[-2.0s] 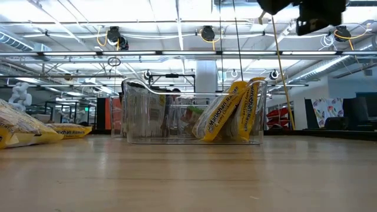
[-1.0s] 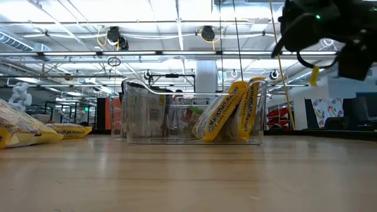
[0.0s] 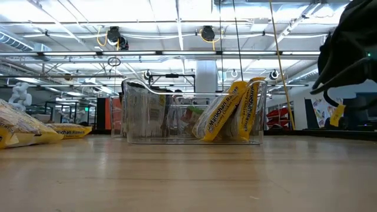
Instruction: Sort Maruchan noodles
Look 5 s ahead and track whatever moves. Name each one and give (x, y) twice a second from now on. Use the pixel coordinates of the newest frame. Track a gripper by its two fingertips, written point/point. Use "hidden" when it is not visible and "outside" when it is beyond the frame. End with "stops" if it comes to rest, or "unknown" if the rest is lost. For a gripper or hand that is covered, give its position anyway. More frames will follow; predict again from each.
dark noodle packet: hidden hidden hidden hidden hidden hidden hidden hidden (321, 69) (240, 36) (213, 26)
robot's right gripper: outside outside outside outside outside outside outside (354, 42)/(354, 42) (287, 8)/(287, 8) outside outside

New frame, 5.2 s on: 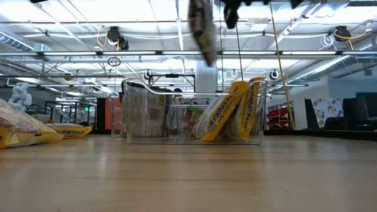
dark noodle packet: (202, 25) (165, 32) (155, 44) (146, 59) (145, 69) (151, 80) (159, 86) (160, 91) (159, 97) (158, 102) (154, 111)
robot's right gripper: outside outside (153, 18)/(153, 18) (151, 33)/(151, 33) (156, 39)/(156, 39) (151, 59)/(151, 59) (155, 59)/(155, 59) (156, 63)/(156, 63) (156, 72)/(156, 72) (149, 77)/(149, 77) (145, 90)/(145, 90)

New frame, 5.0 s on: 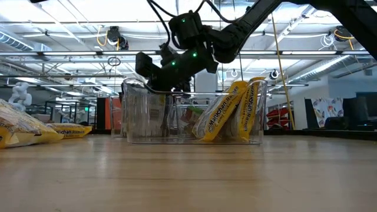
robot's right gripper: (145, 90)/(145, 90) (146, 89)/(146, 89) (140, 84)/(140, 84) (139, 85)/(141, 86) (139, 82)/(141, 84) (140, 83)/(142, 84) (141, 90)/(143, 91) (140, 84)/(142, 85) (145, 42)/(146, 44) (150, 16)/(152, 18) outside

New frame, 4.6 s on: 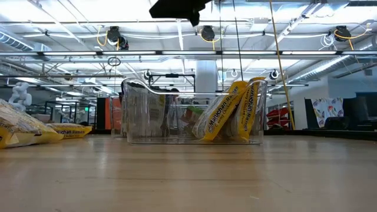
robot's right gripper: (149, 12)/(151, 15) outside outside outside outside stops

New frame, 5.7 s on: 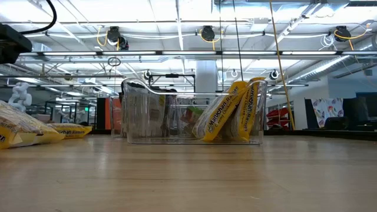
yellow Maruchan ramen packet: (16, 126) (17, 127) (18, 127) (17, 128) (16, 126) (26, 116) (33, 101) (44, 82) (68, 52) (98, 35) (133, 39)
robot's left gripper: outside outside outside outside outside outside (23, 64)/(23, 64) (43, 49)/(43, 49) (68, 22)/(68, 22) outside (139, 8)/(139, 8)

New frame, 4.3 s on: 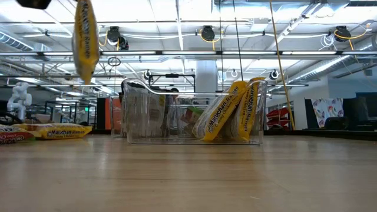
yellow Maruchan ramen packet: (85, 35) (117, 34) (156, 45) (167, 73) (171, 101) (179, 102) (182, 103) (185, 106) (187, 104) (194, 102) (196, 107)
robot's left gripper: (88, 7)/(88, 7) (122, 4)/(122, 4) (155, 14)/(155, 14) (164, 43)/(164, 43) (171, 73)/(171, 73) (181, 74)/(181, 74) (181, 77)/(181, 77) (190, 78)/(190, 78) (191, 76)/(191, 76) (198, 70)/(198, 70) (202, 85)/(202, 85)

